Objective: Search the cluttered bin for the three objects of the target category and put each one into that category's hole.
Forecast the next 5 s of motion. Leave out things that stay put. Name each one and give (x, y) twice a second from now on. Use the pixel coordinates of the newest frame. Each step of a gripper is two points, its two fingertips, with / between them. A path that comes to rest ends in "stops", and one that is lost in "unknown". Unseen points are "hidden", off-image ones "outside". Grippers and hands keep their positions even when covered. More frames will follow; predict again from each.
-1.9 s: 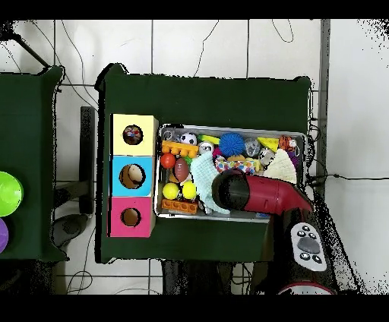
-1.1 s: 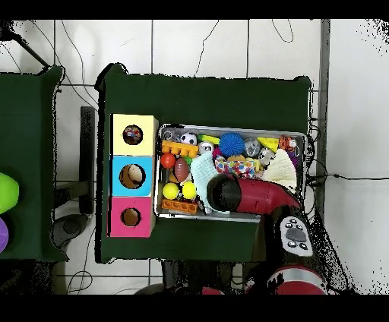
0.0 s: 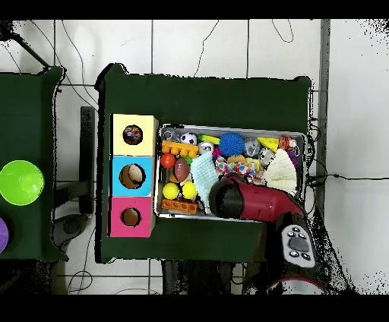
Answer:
green bowl: (21, 183) (21, 183) (21, 183) (21, 183) (22, 183) (23, 182) (25, 184) (41, 178) (31, 178) (9, 174) hidden
gripper: (234, 177)/(246, 176) (252, 176)/(265, 177) (247, 172)/(260, 173) (242, 174)/(254, 175) (237, 174)/(249, 175) (235, 175)/(246, 175) (230, 178)/(242, 178) (230, 182)/(241, 181) (234, 176)/(245, 175) (239, 175)/(251, 174) (241, 175)/(252, 174)

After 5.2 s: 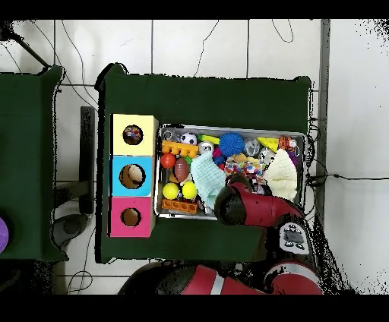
polka-dot cloth: (244, 176) (246, 174) (246, 174) (246, 174) (241, 162) (217, 150) (199, 138) (191, 130) (178, 127) (157, 125) (139, 121)
gripper: (241, 175)/(252, 174) (246, 175)/(246, 174) (244, 176)/(244, 176) (247, 178)/(247, 178) (240, 162)/(240, 162) (214, 154)/(214, 154) (201, 141)/(201, 141) (195, 130)/(195, 130) (182, 132)/(182, 132) (157, 127)/(157, 127) (142, 122)/(142, 122)

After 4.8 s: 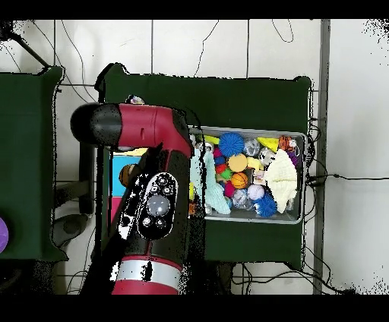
polka-dot cloth: (142, 123) (134, 119) (133, 118) (131, 121) (130, 123) (131, 124) (131, 125) (132, 126) (132, 128) stops
gripper: (147, 125)/(147, 125) (140, 120)/(140, 120) (140, 120)/(140, 120) (139, 131)/(139, 131) (139, 140)/(139, 140) (139, 140)/(139, 140) stops

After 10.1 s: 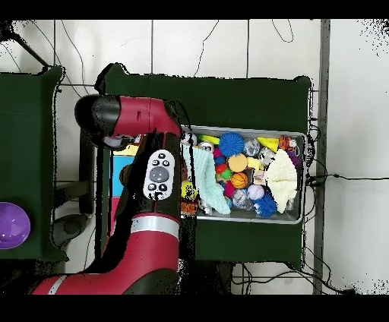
purple bowl: (8, 225) (0, 211) (0, 199) hidden hidden hidden hidden hidden hidden hidden hidden
gripper: (134, 140)/(134, 140) (131, 133)/(131, 133) (132, 133)/(132, 133) (133, 130)/(133, 130) (132, 126)/(132, 126) (133, 122)/(133, 122) (133, 122)/(133, 122) (134, 123)/(134, 123) (137, 128)/(137, 128) stops

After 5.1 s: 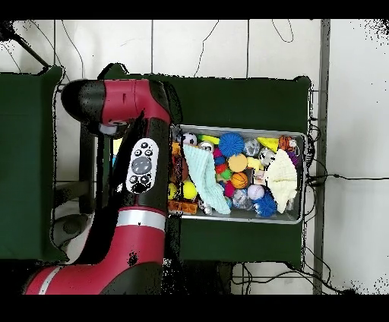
gripper: (137, 129)/(137, 129) (139, 133)/(139, 133) (138, 133)/(138, 133) (137, 130)/(137, 130) (132, 121)/(132, 121) (131, 117)/(131, 117) (154, 116)/(154, 116) (200, 112)/(200, 112) (233, 118)/(233, 118) (236, 131)/(236, 131) (239, 129)/(239, 129)

